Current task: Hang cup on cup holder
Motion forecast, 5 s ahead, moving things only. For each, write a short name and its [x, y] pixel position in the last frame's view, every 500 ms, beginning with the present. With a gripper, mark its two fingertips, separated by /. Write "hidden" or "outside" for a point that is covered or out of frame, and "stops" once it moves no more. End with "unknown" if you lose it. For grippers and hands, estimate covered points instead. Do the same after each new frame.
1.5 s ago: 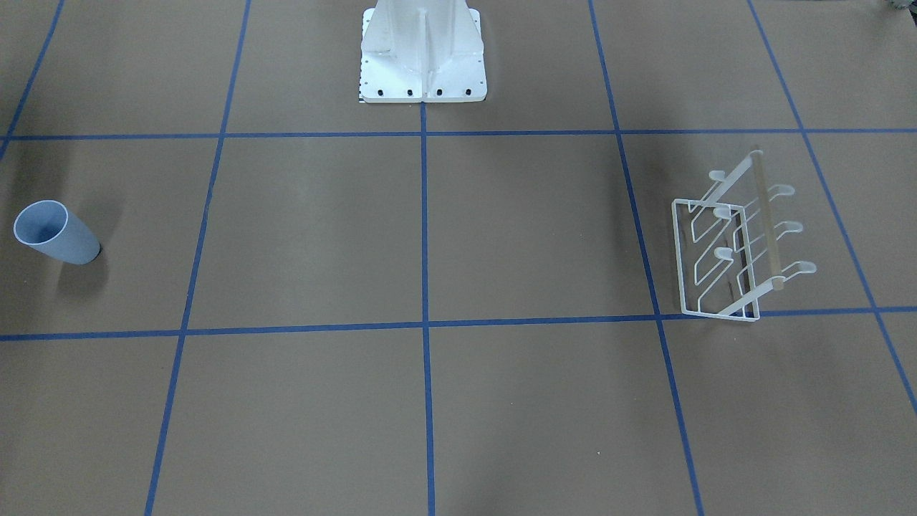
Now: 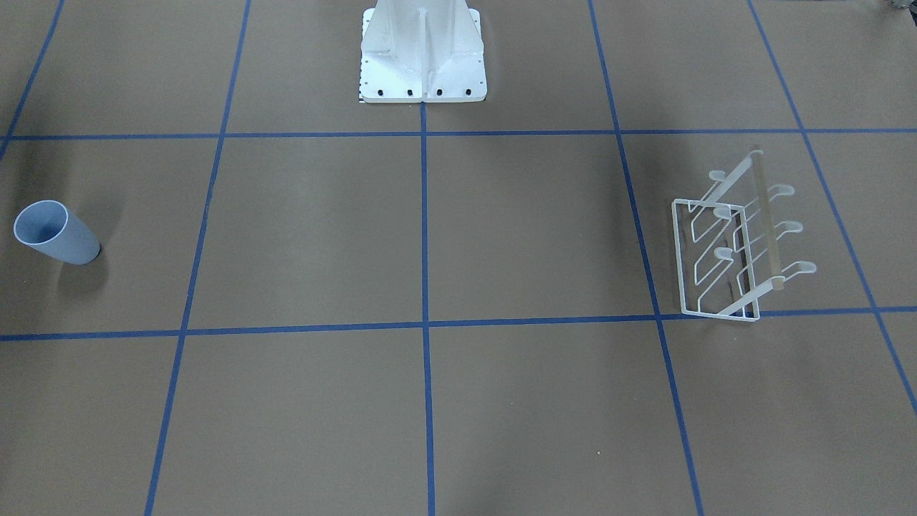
light blue cup: [57, 232] [57, 232] [57, 232] [57, 232] [57, 232] [57, 232] [64, 229] [119, 216] [206, 198] [279, 154] [343, 95]
robot's left gripper: outside outside outside outside/[916, 212] outside/[911, 211] outside/[906, 209] outside/[906, 210] outside/[906, 211] outside/[882, 216] [829, 222]/[789, 204] [729, 179]/[705, 143]
robot's right gripper: outside outside outside [11, 228]/outside [29, 233]/outside [47, 235]/outside [47, 248]/[30, 256] [70, 232]/[68, 233] [149, 216]/[147, 217] [280, 180]/[278, 181] [347, 128]/[346, 130]

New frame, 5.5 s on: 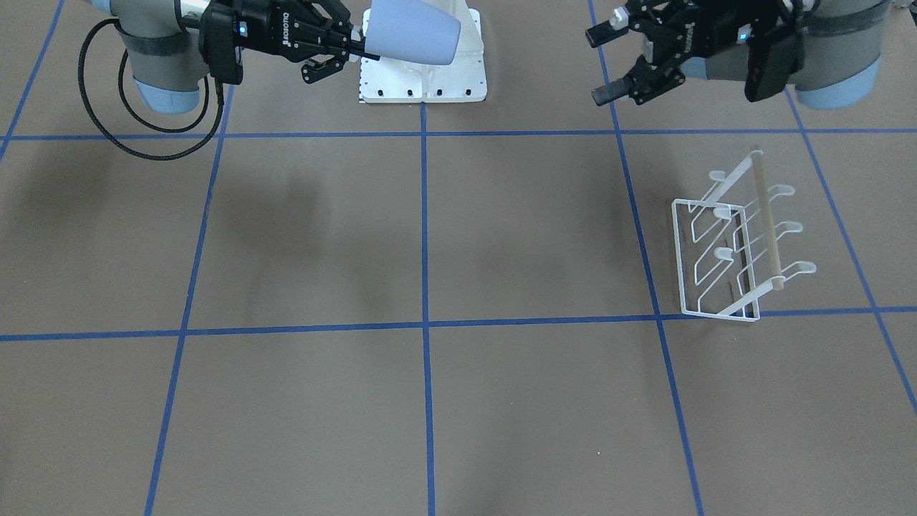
light blue cup: [413, 30] [419, 16] [425, 2] [425, 0] [425, 0] [426, 0] [429, 2] [480, 38] [530, 74] [641, 143] [738, 194]
robot's left gripper: [596, 102]/[590, 48] [523, 54]/outside [481, 35]/outside [456, 22]/outside [449, 11]/outside [444, 5]/outside outside [477, 26]/outside [545, 88]/[535, 45] [682, 171]/[657, 140] [781, 195]/[739, 179]
robot's right gripper: [386, 52]/[386, 56] [402, 6]/[402, 10] outside/[401, 0] outside/[402, 2] [401, 3]/[401, 7] outside/[402, 14] outside/[382, 55] [282, 86]/[270, 152] [175, 217]/[129, 265] [25, 304]/outside outside

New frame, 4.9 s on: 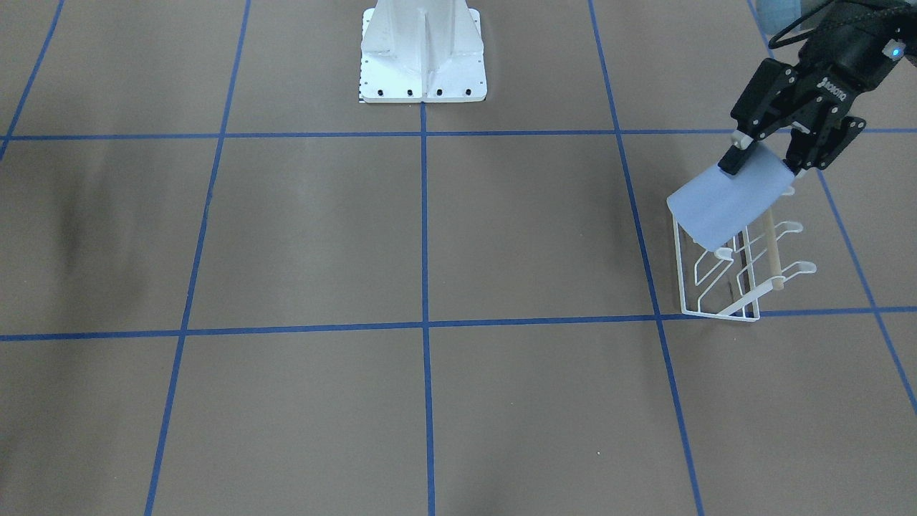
light blue cup: [729, 196] [765, 186] [764, 203] [762, 223] [757, 236] [749, 246] [731, 258] [702, 268] stops
robot's left gripper: [765, 195]/[727, 175] [804, 179]/[756, 172] [800, 188]/[750, 188] [796, 211]/[748, 214] [791, 225]/[743, 228] [781, 231]/[733, 234] [774, 247]/[728, 250] [787, 234]/[725, 236] [863, 205]/[796, 202] outside/[907, 172] outside

